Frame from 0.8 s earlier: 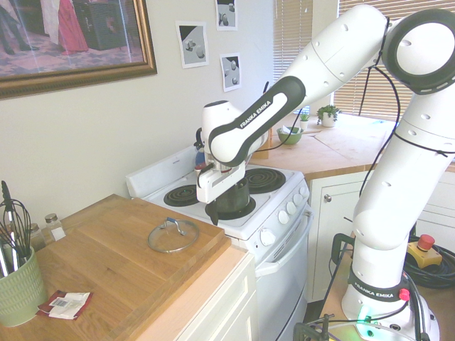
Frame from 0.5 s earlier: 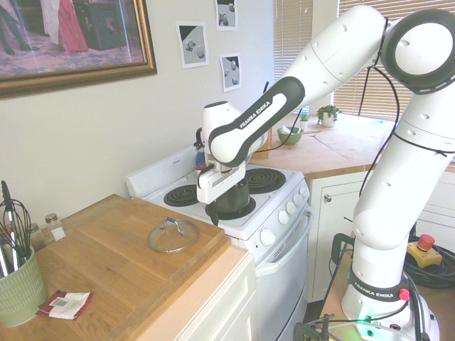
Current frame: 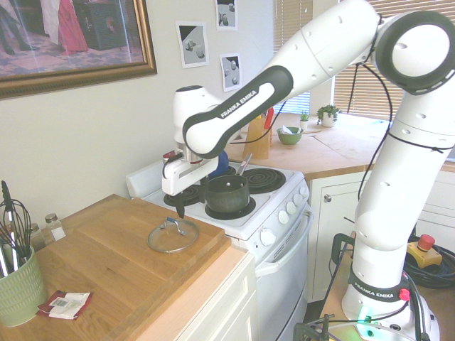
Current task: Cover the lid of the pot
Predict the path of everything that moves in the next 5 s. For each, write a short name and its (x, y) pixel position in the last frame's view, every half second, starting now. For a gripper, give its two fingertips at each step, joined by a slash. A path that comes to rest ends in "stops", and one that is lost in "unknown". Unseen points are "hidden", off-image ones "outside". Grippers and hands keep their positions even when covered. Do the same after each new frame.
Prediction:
glass pot lid: (173, 235) (173, 235) (173, 235) (174, 235) (176, 233) (178, 229) (172, 200) (191, 183) (215, 172) (219, 175) (222, 177)
robot gripper: (182, 218)/(203, 202) (164, 228)/(185, 213) (162, 231)/(181, 217) (166, 231)/(180, 220) (170, 227)/(178, 222) (172, 223)/(177, 219) (168, 194)/(172, 191) (186, 178)/(191, 176) (210, 167)/(215, 166) (214, 170)/(219, 168) (218, 172)/(223, 170)

